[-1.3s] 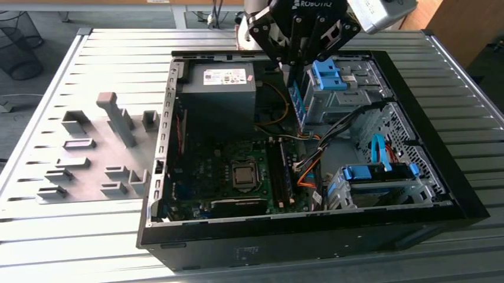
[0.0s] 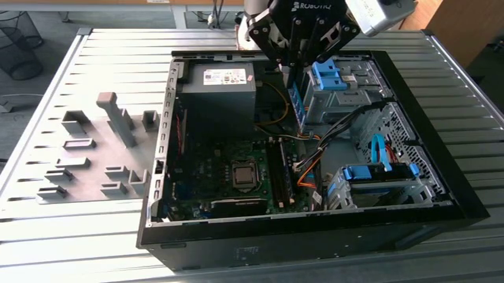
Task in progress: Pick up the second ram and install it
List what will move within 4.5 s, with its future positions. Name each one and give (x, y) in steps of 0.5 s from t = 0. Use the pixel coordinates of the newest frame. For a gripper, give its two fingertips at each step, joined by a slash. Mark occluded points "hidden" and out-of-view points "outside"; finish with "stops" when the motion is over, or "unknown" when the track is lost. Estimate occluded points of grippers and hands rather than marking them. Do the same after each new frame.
blue RAM stick: (293, 93) (293, 94) (293, 95) (292, 97) (292, 98) (292, 99) (291, 100) (291, 101) (290, 103) (289, 106)
gripper: (292, 88)/(289, 88) (291, 89)/(289, 89) (291, 90)/(289, 90) (291, 92)/(288, 92) (291, 93)/(288, 93) (290, 95)/(288, 95) (290, 96)/(287, 96) stops

